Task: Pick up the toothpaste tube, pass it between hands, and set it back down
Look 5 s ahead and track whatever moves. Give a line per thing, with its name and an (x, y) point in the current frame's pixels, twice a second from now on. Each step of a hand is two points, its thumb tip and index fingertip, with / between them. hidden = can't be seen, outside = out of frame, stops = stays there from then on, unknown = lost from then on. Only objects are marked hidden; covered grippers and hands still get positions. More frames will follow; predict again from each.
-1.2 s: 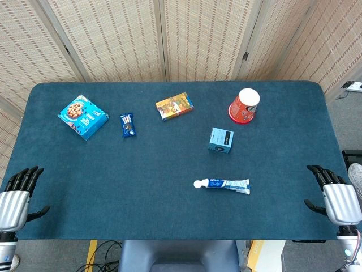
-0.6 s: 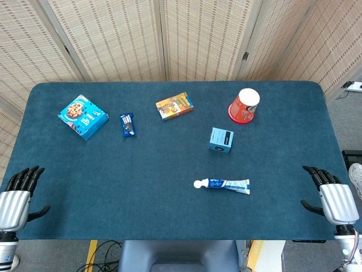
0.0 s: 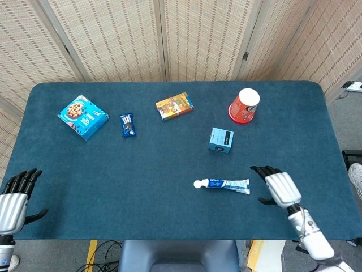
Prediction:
blue and white toothpaste tube: (223, 185) (223, 185) (223, 185) (213, 183) (193, 180) (170, 180) (162, 182) (160, 185) (160, 185) (154, 182) (145, 183)
left robot hand: (48, 210)/(42, 171) (44, 211)/(39, 172) (44, 211)/(37, 172) (56, 202)/(53, 164) (81, 186)/(83, 148) (113, 182)/(119, 145) (131, 184)/(139, 147) (138, 183)/(148, 145) (142, 181)/(149, 141) (145, 184)/(148, 138) (149, 185)/(157, 144)
right robot hand: (259, 199)/(251, 168) (231, 194)/(222, 169) (225, 192)/(218, 175) (215, 189)/(211, 174) (197, 185)/(194, 172) (173, 185)/(171, 172) (165, 188)/(162, 174) (161, 190)/(158, 176) (160, 190)/(158, 176) (154, 188)/(152, 173) (145, 190)/(141, 175)

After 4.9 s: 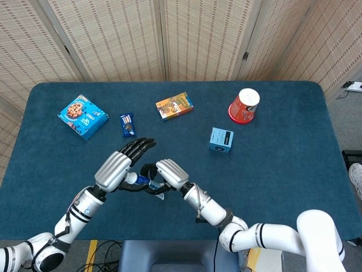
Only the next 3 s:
blue and white toothpaste tube: (145, 183) (142, 185) (143, 186) (148, 187) (174, 182) stops
left robot hand: (148, 185)/(156, 143) (153, 188)/(160, 149) (157, 191)/(163, 154) (151, 186)/(156, 149) (131, 173)/(132, 138) (112, 172)/(103, 133) (68, 173)/(59, 133)
right robot hand: (145, 189)/(142, 175) (145, 193)/(139, 176) (143, 194)/(141, 177) (148, 193)/(144, 178) (175, 187)/(168, 173) (196, 178)/(180, 146) (259, 169)/(250, 142)

